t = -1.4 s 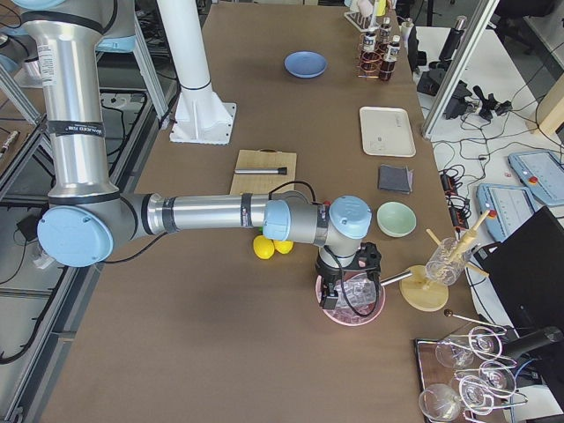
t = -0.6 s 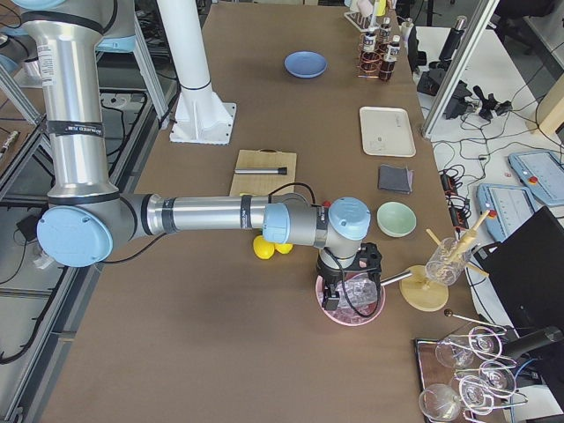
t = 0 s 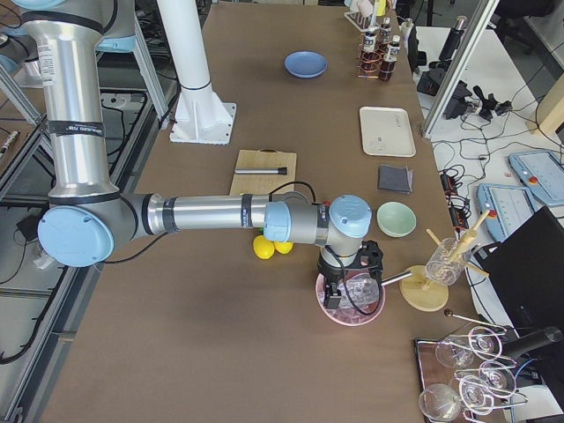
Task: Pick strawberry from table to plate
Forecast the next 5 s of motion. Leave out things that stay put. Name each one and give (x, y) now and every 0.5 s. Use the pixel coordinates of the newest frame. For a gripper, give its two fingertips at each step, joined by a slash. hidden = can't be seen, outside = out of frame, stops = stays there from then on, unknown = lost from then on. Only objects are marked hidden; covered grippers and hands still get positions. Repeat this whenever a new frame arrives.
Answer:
blue plate: (306, 64) (306, 64) (306, 64) (306, 64) (306, 64) (306, 64) (307, 67) (309, 70) (315, 82) (324, 99) (319, 115)
robot's left gripper: outside outside outside (324, 6)/(318, 11) (317, 29)/(313, 35) (310, 47)/(306, 53) (307, 55)/(304, 59) (309, 57)/(308, 58) (319, 62)/(319, 62) (323, 82)/(323, 82) (317, 101)/(317, 101)
robot's right gripper: (324, 273)/(327, 304) (326, 270)/(329, 301) (328, 262)/(332, 293) (331, 234)/(337, 262) (332, 216)/(336, 241) (330, 210)/(333, 234) stops

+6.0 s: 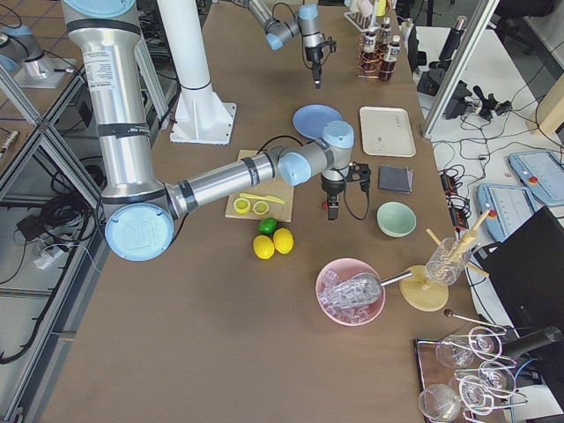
red strawberry: (326, 205) (326, 205) (326, 205) (326, 205) (326, 205) (326, 205) (329, 178) (331, 150) (326, 135) (322, 128) (318, 124)
robot's left gripper: (318, 84)/(316, 89) (324, 47)/(320, 54) (330, 16)/(326, 22) (329, 12)/(325, 18) (329, 11)/(325, 18) (330, 11)/(325, 17) (329, 11)/(325, 17) (327, 2)/(322, 8) outside/(316, 0) stops
robot's right gripper: (330, 197)/(331, 219) (327, 185)/(328, 204) (332, 188)/(333, 207) (331, 196)/(332, 212) (329, 197)/(329, 212) (327, 200)/(327, 208) (332, 179)/(331, 185) (333, 148)/(331, 153) (328, 130)/(326, 135) (319, 121)/(316, 126) (313, 120)/(310, 125)

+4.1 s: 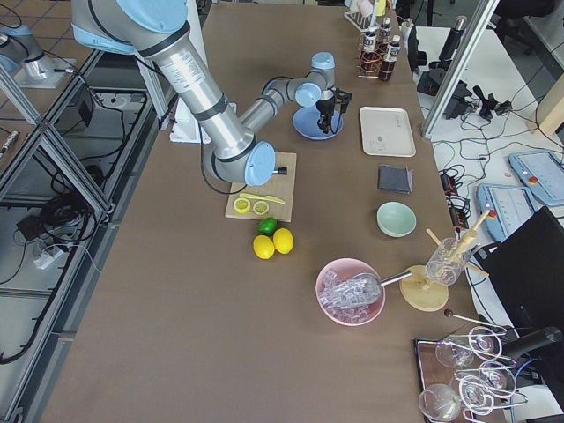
red strawberry: (325, 131) (321, 127) (317, 123) (314, 120) stops
robot's right gripper: (327, 128)/(325, 133) (317, 120)/(314, 125) (313, 120)/(310, 124) (321, 115)/(315, 126) (345, 124)/(339, 137) (358, 169)/(359, 187) (348, 234)/(355, 259) (315, 287)/(322, 318) (299, 299)/(303, 332) (295, 303)/(298, 335) (295, 299)/(298, 332)

